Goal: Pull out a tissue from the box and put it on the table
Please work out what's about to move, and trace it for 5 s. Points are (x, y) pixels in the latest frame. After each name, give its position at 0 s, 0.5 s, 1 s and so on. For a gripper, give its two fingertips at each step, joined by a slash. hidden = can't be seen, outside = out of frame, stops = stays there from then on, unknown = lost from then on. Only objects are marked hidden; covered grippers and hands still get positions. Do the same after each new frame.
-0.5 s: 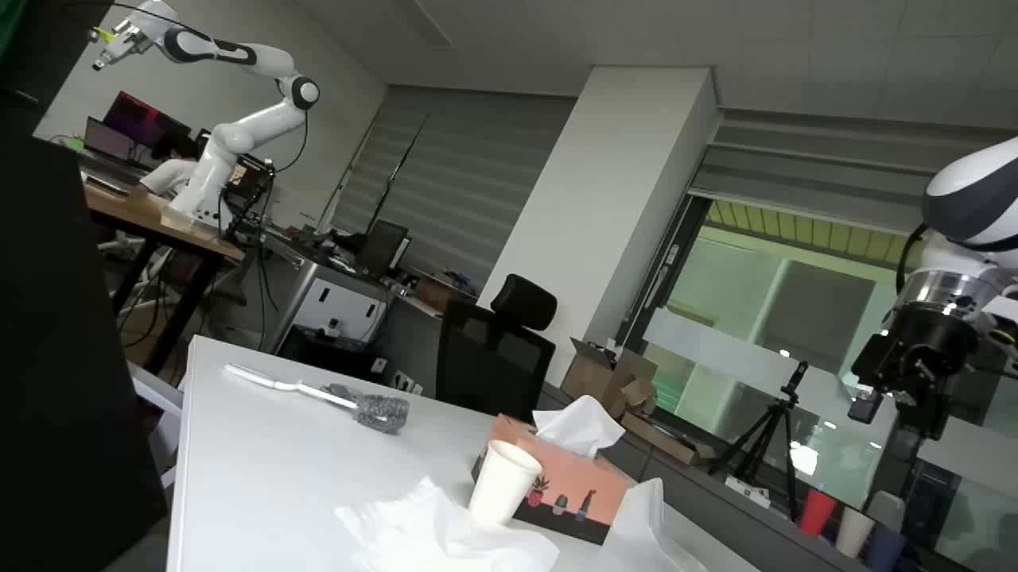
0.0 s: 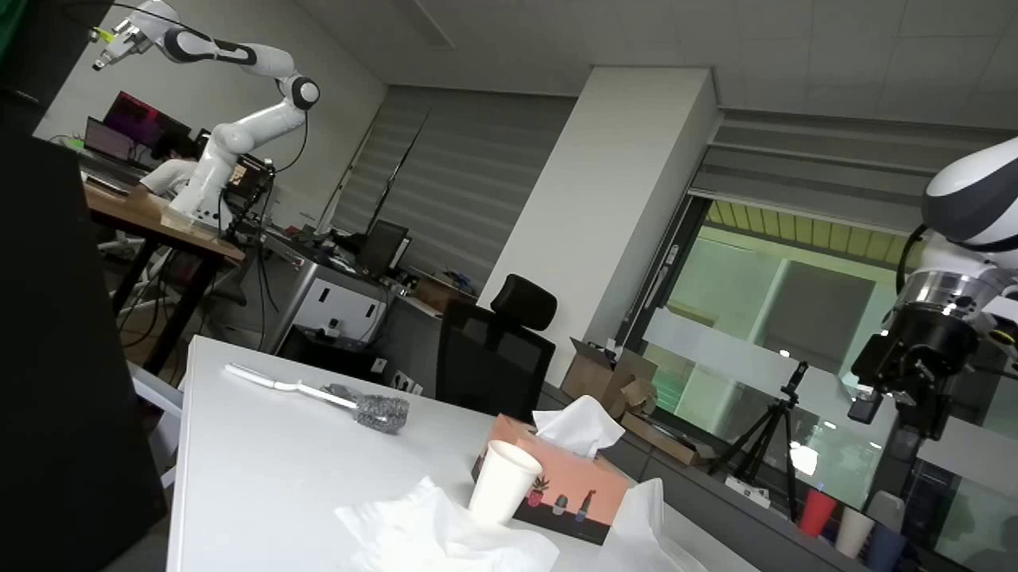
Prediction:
gripper: (897, 455)/(861, 421) (875, 460)/(857, 437) (755, 467)/(749, 469) (657, 432)/(631, 437) (644, 431)/(616, 436) (643, 431)/(616, 436) (633, 417)/(609, 424) (609, 406)/(591, 413) (600, 410)/(587, 418) (590, 419)/(584, 423) (580, 412)/(580, 412)

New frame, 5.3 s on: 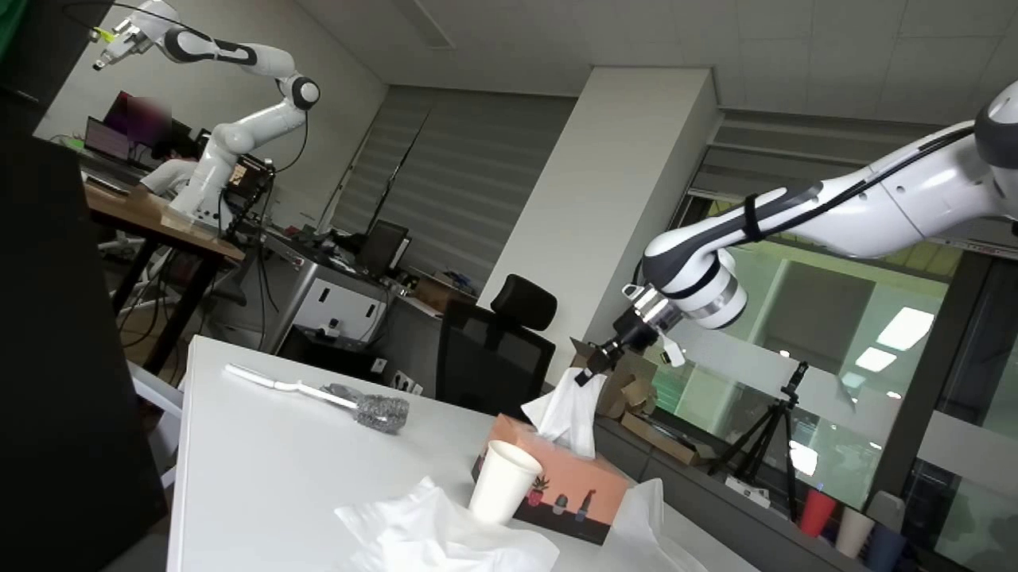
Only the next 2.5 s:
white tissue: (566, 410) (574, 377) (602, 373) (643, 435) (662, 500) (657, 526)
gripper: (580, 383)/(580, 383) (590, 328)/(589, 328) (624, 317)/(623, 317) (664, 394)/(664, 394) (691, 493)/(691, 494) (691, 505)/(682, 508)

